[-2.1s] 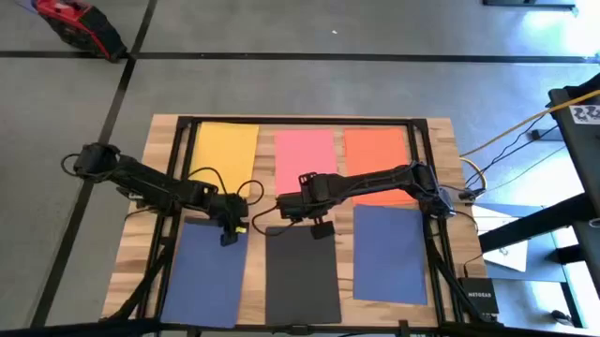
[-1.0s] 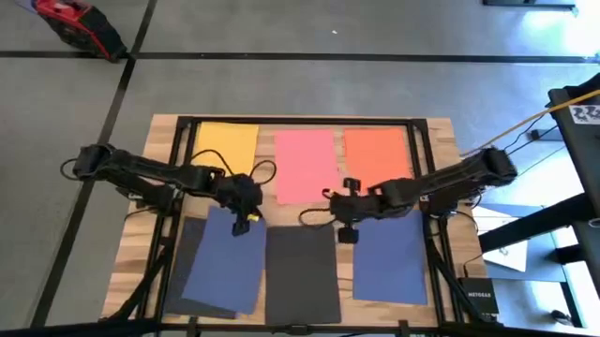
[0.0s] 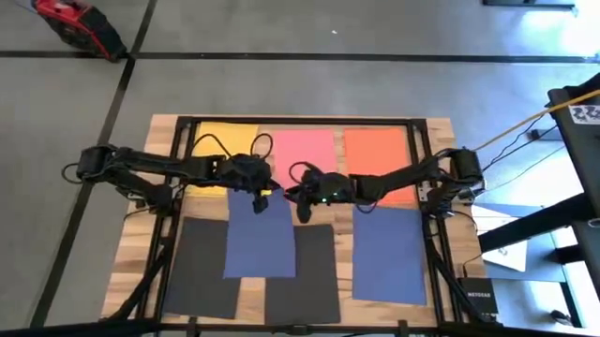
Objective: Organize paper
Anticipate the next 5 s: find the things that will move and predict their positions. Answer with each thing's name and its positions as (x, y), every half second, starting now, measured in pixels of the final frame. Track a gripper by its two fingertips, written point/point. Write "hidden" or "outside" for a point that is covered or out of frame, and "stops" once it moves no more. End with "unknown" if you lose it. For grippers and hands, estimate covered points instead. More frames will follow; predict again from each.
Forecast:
blue paper sheet: (261, 231) (262, 233) (262, 233) (262, 233) (262, 232) (266, 230) (326, 227) (356, 230) (375, 243) (390, 249) (390, 250)
right gripper: (283, 191)/(286, 198) (284, 188)/(288, 195) (292, 191)/(292, 199) (291, 191)/(292, 197) (290, 190)/(291, 194) (292, 187)/(293, 190) (348, 183)/(349, 185) (377, 188)/(378, 191) (395, 200)/(396, 203) (406, 202)/(407, 205) (403, 202)/(405, 206)

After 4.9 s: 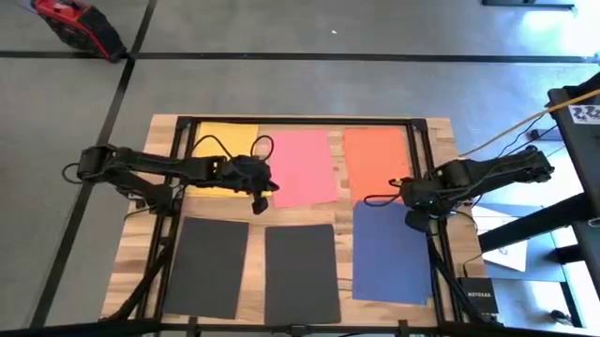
left gripper: (272, 195)/(279, 188) (272, 195)/(279, 188) (272, 195)/(279, 188) (266, 205)/(274, 202) (254, 218)/(263, 217) (244, 228)/(254, 229) (248, 232)/(257, 233) (250, 234)/(255, 234) (251, 232)/(255, 232) (255, 228)/(259, 228) (258, 224)/(263, 224)
right gripper: (404, 201)/(405, 205) (401, 204)/(403, 210) (397, 196)/(402, 210) (385, 190)/(391, 204) (363, 199)/(370, 213) (344, 209)/(352, 224) stops

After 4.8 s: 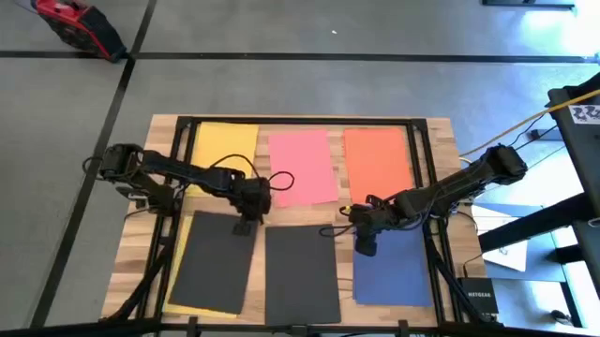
black paper sheet: (216, 261) (216, 261) (216, 261) (216, 261) (214, 263) (219, 263) (231, 257) (248, 248) (265, 240) (272, 236) (279, 232)
left gripper: (259, 224)/(262, 224) (257, 224)/(264, 224) (253, 219)/(268, 219) (252, 217)/(269, 217) (253, 220)/(269, 220) (259, 215)/(275, 214) (266, 205)/(283, 200) (278, 197)/(291, 187) (292, 193)/(302, 183) (297, 193)/(306, 186) (302, 194)/(309, 188)
right gripper: (341, 209)/(351, 224) (341, 209)/(351, 224) (341, 209)/(351, 224) (341, 209)/(351, 224) (341, 209)/(351, 224) (341, 209)/(351, 224) (341, 209)/(351, 224) (341, 209)/(351, 224) (341, 208)/(349, 223) (336, 207)/(342, 221) (331, 205)/(335, 220)

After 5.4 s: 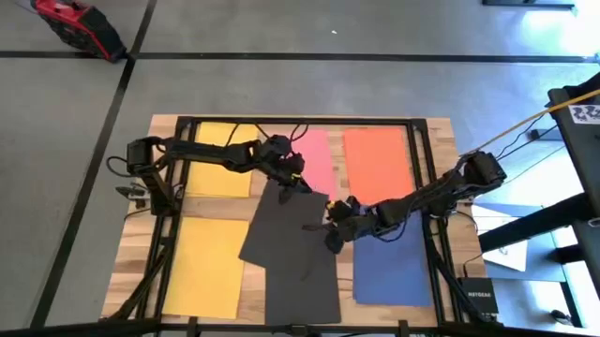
black paper sheet: (285, 228) (285, 228) (286, 231) (295, 238) (299, 239) (299, 239) (303, 246) (306, 250) stops
left gripper: (306, 194)/(311, 190) (284, 211)/(285, 205) (278, 217)/(280, 209) (279, 229)/(279, 220) (285, 212)/(284, 204) (283, 198)/(288, 196) (290, 207)/(287, 209) (288, 204)/(290, 206) (294, 195)/(294, 198) (293, 181)/(295, 185) (289, 178)/(295, 182)

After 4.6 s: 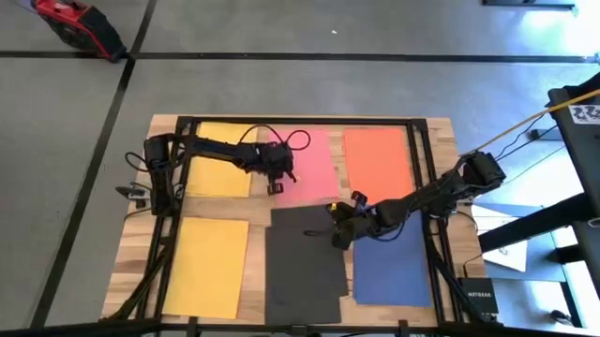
black paper sheet: (308, 252) (308, 252) (308, 252) (309, 253) (309, 256) (309, 256) (309, 256) (308, 257) (303, 261) stops
left gripper: (292, 178)/(295, 182) (289, 178)/(294, 183) (278, 206)/(281, 210) (283, 210)/(275, 215) (280, 221)/(273, 223) (276, 221)/(270, 223) (276, 223)/(269, 225) (276, 224)/(269, 226) (275, 223)/(269, 225) (276, 220)/(269, 222) (280, 215)/(273, 218)
right gripper: (328, 207)/(333, 220) (328, 207)/(333, 220) (331, 199)/(334, 211) (329, 193)/(333, 204) (328, 198)/(332, 209) (330, 204)/(334, 215) (332, 217)/(337, 226) (331, 221)/(336, 230) (323, 225)/(329, 234) (318, 222)/(324, 231) (311, 194)/(316, 204)

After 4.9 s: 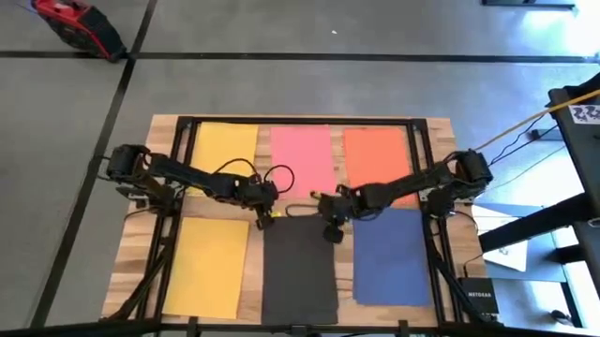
left gripper: (279, 214)/(273, 217) (282, 219)/(274, 222) (281, 226)/(273, 227) (280, 227)/(273, 228) (276, 228)/(268, 230) (258, 234)/(250, 236) (256, 229)/(251, 231) stops

